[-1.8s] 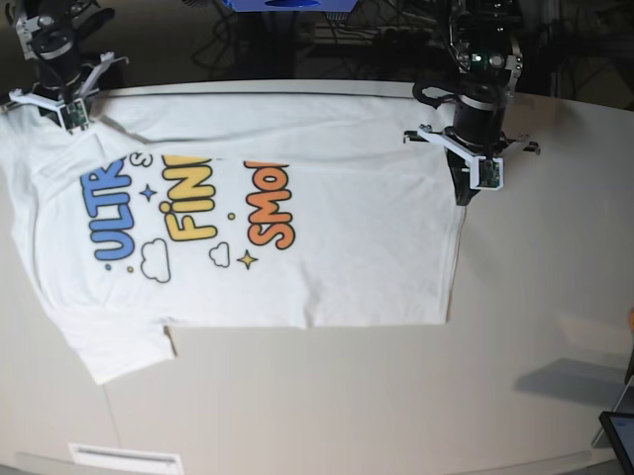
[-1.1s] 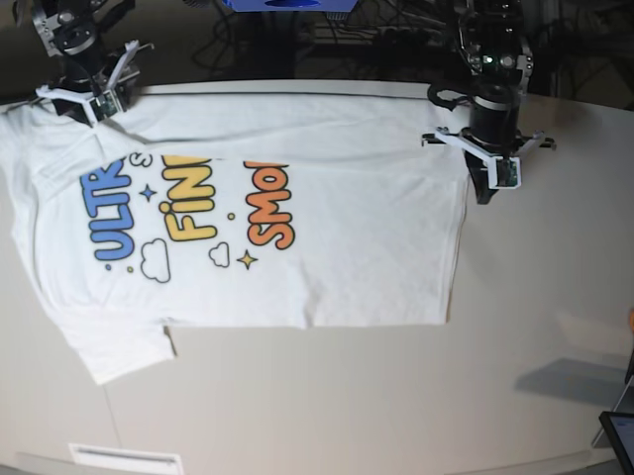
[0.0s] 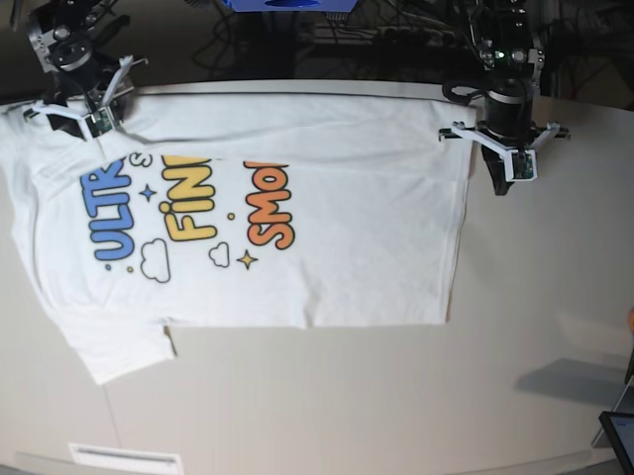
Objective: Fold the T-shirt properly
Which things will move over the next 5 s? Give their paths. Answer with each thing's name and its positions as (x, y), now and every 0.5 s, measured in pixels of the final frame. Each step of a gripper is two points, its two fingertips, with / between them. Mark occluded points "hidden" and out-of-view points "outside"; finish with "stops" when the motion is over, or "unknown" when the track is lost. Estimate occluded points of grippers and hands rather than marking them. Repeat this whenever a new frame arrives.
robot's left gripper: (495, 184)/(494, 184) (494, 183)/(494, 183) (494, 179)/(494, 179) (493, 175)/(493, 175) (493, 175)/(493, 175) (494, 175)/(493, 175) (518, 188)/(515, 189) (560, 257)/(533, 259) (550, 269)/(524, 270) (556, 259)/(531, 259) (561, 262)/(536, 262)
robot's right gripper: (110, 124)/(81, 136) (93, 131)/(84, 135) (88, 142)/(87, 142) (81, 170)/(80, 170) (113, 187)/(112, 187) (136, 202)/(125, 210) (68, 269)/(34, 280) (52, 312)/(20, 322) (47, 314)/(17, 323) (59, 342)/(28, 337) (60, 336)/(35, 324)

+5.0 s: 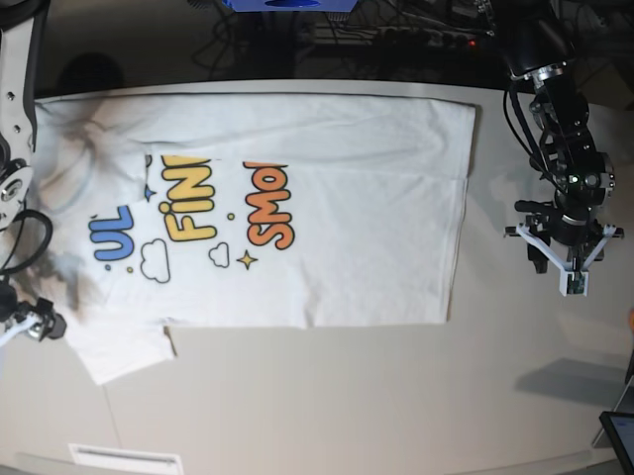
robot's left gripper: (561, 262)/(536, 262) (559, 255)/(535, 255) (559, 252)/(534, 251) (560, 247)/(535, 246) (564, 249)/(538, 247) (581, 238)/(557, 239) (579, 234)/(554, 234) (567, 246)/(533, 252) (521, 279)/(489, 291) (495, 298)/(466, 313) (463, 307)/(430, 317)
robot's right gripper: (60, 336)/(35, 324) (66, 331)/(38, 323) (71, 321)/(44, 311) (62, 322)/(35, 311) (63, 315)/(34, 305) (70, 315)/(42, 305) (70, 316)/(51, 309) (61, 314)/(59, 313) (60, 310)/(58, 309) stops

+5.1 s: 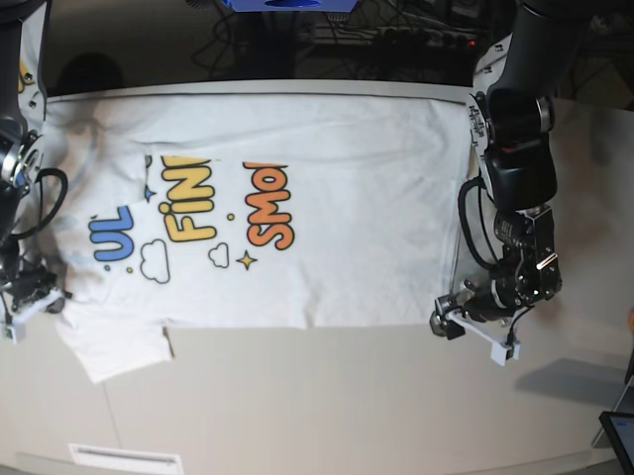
white T-shirt with colourful lettering: (234, 216) (234, 216) (234, 216) (235, 216) (236, 218) (237, 221) (238, 221) (236, 212) (233, 206) (230, 200) (228, 197)
robot's left gripper: (461, 307)/(428, 317) (444, 312)/(411, 322) (428, 314)/(411, 319) (424, 310)/(423, 311) (437, 313)/(435, 313) (446, 315)/(444, 315) (450, 305)/(448, 305) (452, 299)/(451, 298) (449, 282)/(447, 282) (445, 262)/(443, 261) (427, 261)/(425, 260)
robot's right gripper: (59, 309)/(57, 308) (59, 309)/(57, 308) (59, 309)/(57, 308) (57, 313)/(55, 312) (56, 320)/(54, 319) (55, 331)/(52, 330) (44, 330)/(43, 329) (44, 311)/(43, 311) (36, 311)/(34, 310) (43, 310)/(41, 310) (36, 303)/(34, 302)

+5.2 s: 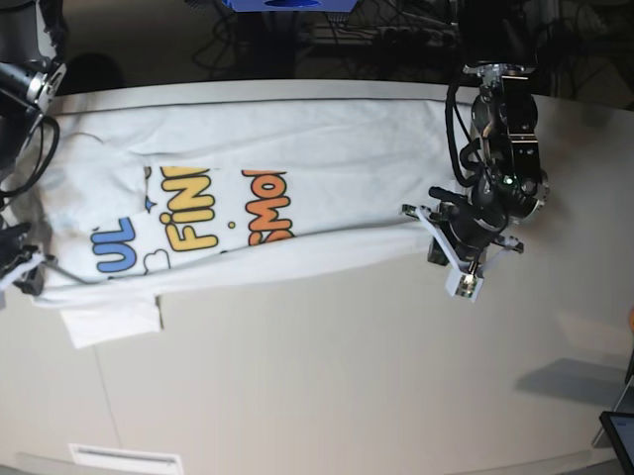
white T-shirt with colourful lettering: (228, 196) (228, 192) (229, 189) (229, 185) (231, 182) (233, 178) (225, 168) (226, 167) (228, 166) stops
robot's left gripper: (430, 250)/(429, 249) (440, 238)/(438, 237) (444, 230)/(442, 230) (443, 222)/(441, 222) (441, 200)/(440, 199) (441, 194)/(440, 193) stops
robot's right gripper: (37, 294)/(35, 294) (36, 296)/(34, 296) (35, 284)/(34, 283) (37, 272)/(35, 272) (39, 262)/(37, 261) (51, 260)/(37, 259) outside (3, 250)/outside (19, 227)/outside (39, 236)/(4, 232) (75, 295)/(40, 295)

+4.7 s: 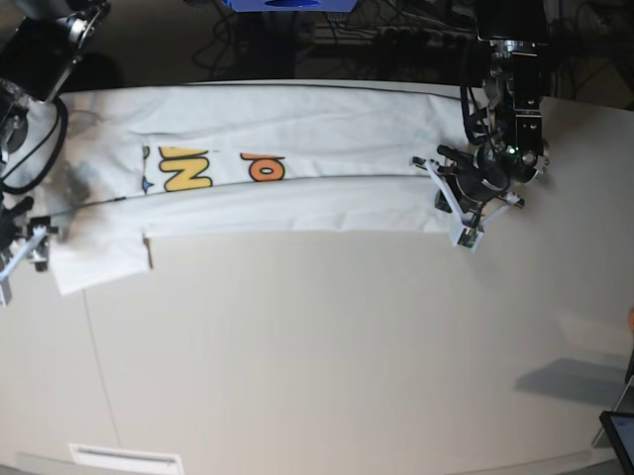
white T-shirt with colourful lettering: (231, 165) (231, 165) (231, 165) (231, 165) (231, 165) (232, 164) (233, 163) (235, 162) (236, 160) (238, 159) (246, 154)
robot's left gripper: (440, 195)/(438, 195) (439, 195)/(438, 194) (440, 195)/(438, 194) (439, 195)/(437, 195) (437, 196)/(435, 195) (436, 196)/(435, 195) (437, 196)/(435, 195) (437, 196)/(435, 195) (439, 206)/(437, 205) (445, 191)/(444, 190) (442, 178)/(440, 177)
robot's right gripper: (42, 267)/(5, 268) (82, 298)/(49, 298) (85, 289)/(54, 286) (73, 284)/(71, 284) (59, 290)/(57, 290) (58, 265)/(55, 266) (49, 239)/(47, 240) (35, 215)/(32, 216) (38, 193)/(36, 194) (40, 187)/(37, 187) (46, 179)/(43, 179)

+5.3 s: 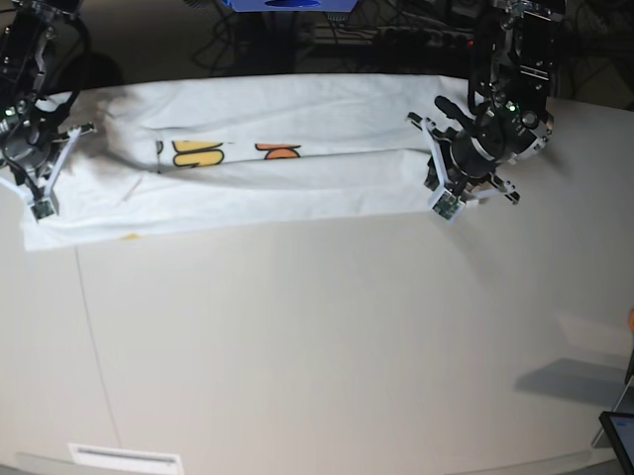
white T-shirt with colourful lettering: (246, 153) (246, 152) (249, 148) (252, 146) (252, 146) (252, 146) (252, 146) (251, 151) (248, 182) (241, 229) (239, 229)
robot's left gripper: (431, 176)/(429, 175) (442, 165)/(440, 163) (445, 150)/(444, 148) (446, 144)/(445, 142) (448, 164)/(428, 133) (391, 180)/(367, 149) (411, 205)/(406, 202) (420, 131)/(416, 128) (425, 164)/(421, 162) (438, 229)/(434, 227) (446, 246)/(442, 243)
robot's right gripper: (52, 171)/(50, 171) (52, 167)/(50, 168) (57, 167)/(54, 168) (63, 160)/(60, 161) (54, 153)/(22, 156) (19, 172)/outside (67, 186)/(53, 191) (71, 185)/(70, 186) (88, 198)/(87, 198) (89, 247)/(88, 247) (73, 280)/(72, 280)

